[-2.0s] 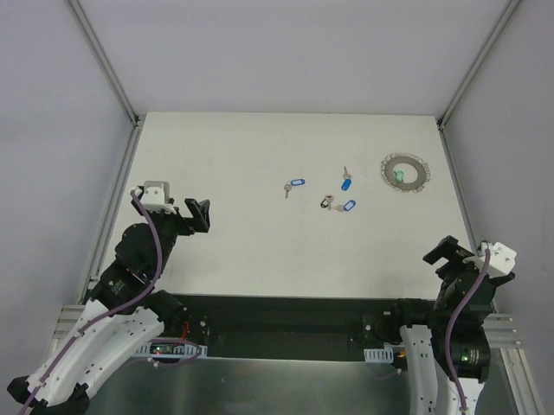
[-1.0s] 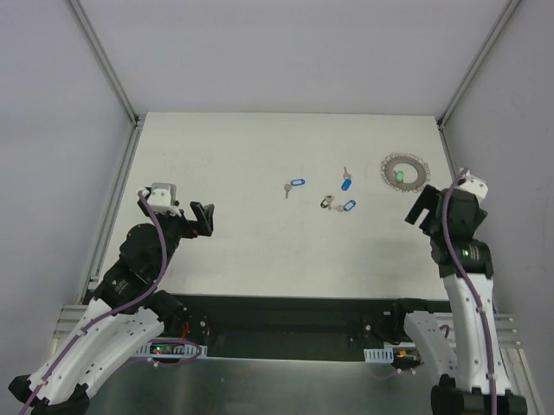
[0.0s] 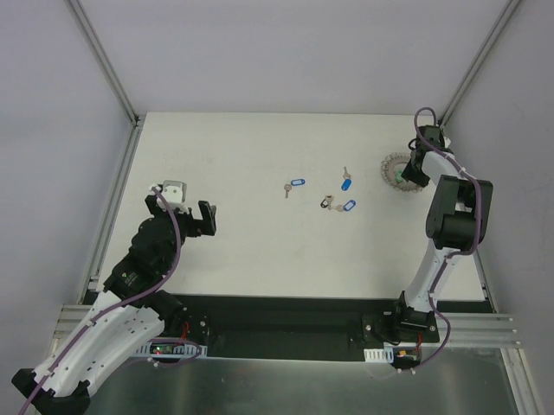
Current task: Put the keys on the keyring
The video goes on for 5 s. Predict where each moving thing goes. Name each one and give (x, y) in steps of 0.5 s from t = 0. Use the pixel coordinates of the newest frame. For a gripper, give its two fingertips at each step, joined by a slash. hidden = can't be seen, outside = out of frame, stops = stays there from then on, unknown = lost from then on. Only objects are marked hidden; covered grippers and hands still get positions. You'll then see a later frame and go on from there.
metal keyring disc with green-tagged key: (405, 172) (405, 172) (403, 180) (409, 195) (319, 204) (251, 231) (260, 238) stops
robot's right gripper: (411, 180)/(418, 184) (412, 184)/(415, 186) (413, 194)/(413, 194) (421, 192)/(421, 192) (321, 183)/(321, 183) (271, 227)/(271, 227) (282, 239)/(285, 237) (279, 244)/(284, 239) (274, 251)/(279, 245) (281, 244)/(286, 239) (282, 241)/(286, 235)

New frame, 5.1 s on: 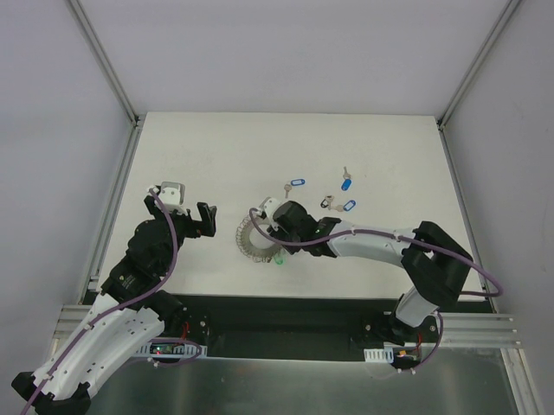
metal keyring disc with green-tagged key: (262, 237) (262, 237) (261, 236) (261, 232) (264, 231) (272, 239) (275, 254) (270, 254) stops
robot's left gripper: (181, 199)/(215, 204) (181, 199)/(215, 205) (182, 199)/(215, 205) (182, 199)/(216, 205) (204, 200)/(234, 214) (237, 211)/(254, 242) (257, 225)/(262, 250) (263, 228)/(266, 241) (266, 231)/(268, 242) (267, 237)/(268, 240) (267, 238)/(268, 240)
robot's right gripper: (284, 242)/(289, 237) (284, 243)/(287, 239) (281, 244)/(284, 241) (283, 242)/(283, 242) (280, 227)/(280, 227) (270, 224)/(270, 224) (273, 239)/(273, 239) (272, 241)/(272, 241) (271, 239)/(271, 239) stops

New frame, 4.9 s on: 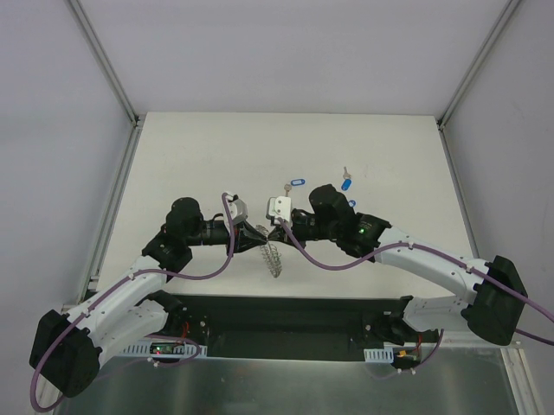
metal keyring disc with green-tagged key: (269, 251) (267, 252) (267, 252) (267, 249) (260, 244) stops
key with blue tag: (344, 207) (344, 207) (344, 207) hidden hidden hidden hidden (333, 209) stops
robot's left gripper: (267, 237)/(268, 240) (268, 238)/(268, 240) (268, 240)/(268, 241) (266, 236)/(266, 237) (258, 229)/(258, 229) (257, 230)/(257, 231) stops
robot's right gripper: (268, 237)/(268, 237) (267, 239)/(267, 238) (267, 241)/(267, 239) (280, 229)/(288, 209) (325, 199)/(339, 195) (335, 205)/(350, 205) (333, 206)/(348, 206) (316, 210)/(328, 209) (326, 211)/(332, 208) stops

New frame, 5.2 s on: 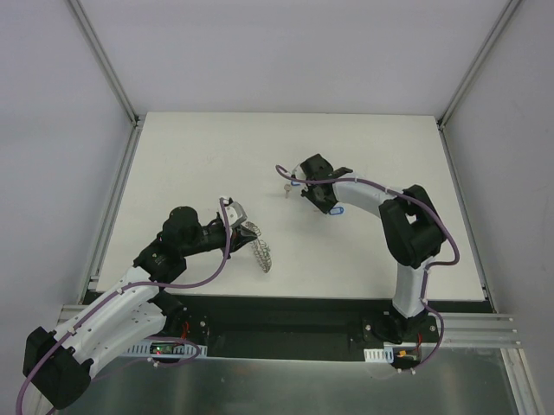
key with blue tag: (330, 210) (330, 211) (330, 211) (331, 211) (331, 211) (331, 211) (331, 211) (332, 211) (333, 213) (321, 219) (300, 231)
robot's right gripper: (327, 208)/(329, 205) (325, 209)/(328, 205) (324, 208)/(327, 205) (324, 210)/(326, 208) (324, 212)/(327, 208) (324, 213)/(327, 208) (324, 214)/(327, 210) (328, 214)/(330, 211) (329, 214)/(329, 214) (317, 215)/(317, 215) (286, 216)/(286, 216)

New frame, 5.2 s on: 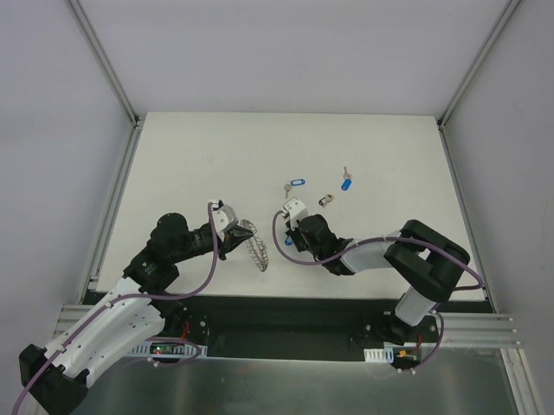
metal keyring disc with green-tagged key: (255, 245) (254, 244) (252, 242) (250, 242) (250, 243) (249, 243) (249, 243) (250, 244) (244, 238) stops
key with blue tag: (290, 237) (289, 240) (290, 240) (290, 239) (290, 239) (290, 239) (295, 230) (295, 219) (288, 220) (289, 236) (289, 237)
robot's left gripper: (253, 231)/(254, 232) (252, 230)/(253, 231) (250, 229)/(251, 229) (248, 229)/(249, 229) (248, 228)/(248, 229) (248, 229)/(248, 230) (248, 229)/(248, 230) (249, 231)/(249, 231) (243, 226)/(244, 227) (240, 223)/(241, 223) (240, 223)/(240, 223)
robot's right gripper: (291, 230)/(291, 230) (290, 237)/(297, 233) (278, 219)/(287, 214) (290, 234)/(295, 232) (291, 235)/(295, 233) (293, 235)/(295, 234) (298, 232)/(298, 232) (299, 217)/(299, 217) (298, 230)/(298, 230) (293, 238)/(293, 238) (292, 246)/(295, 243)

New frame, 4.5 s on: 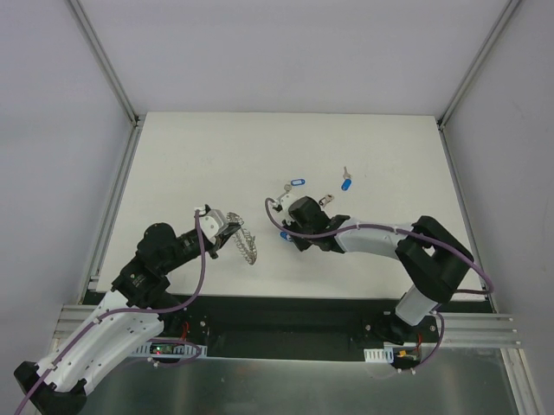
robot's right gripper: (294, 239)/(294, 239) (293, 246)/(296, 243) (293, 243)/(298, 240) (293, 246)/(296, 243) (291, 244)/(295, 242) (292, 244)/(295, 242) (293, 246)/(296, 243) (293, 244)/(295, 243) (293, 243)/(293, 243) (303, 251)/(304, 251) (325, 251)/(325, 251)

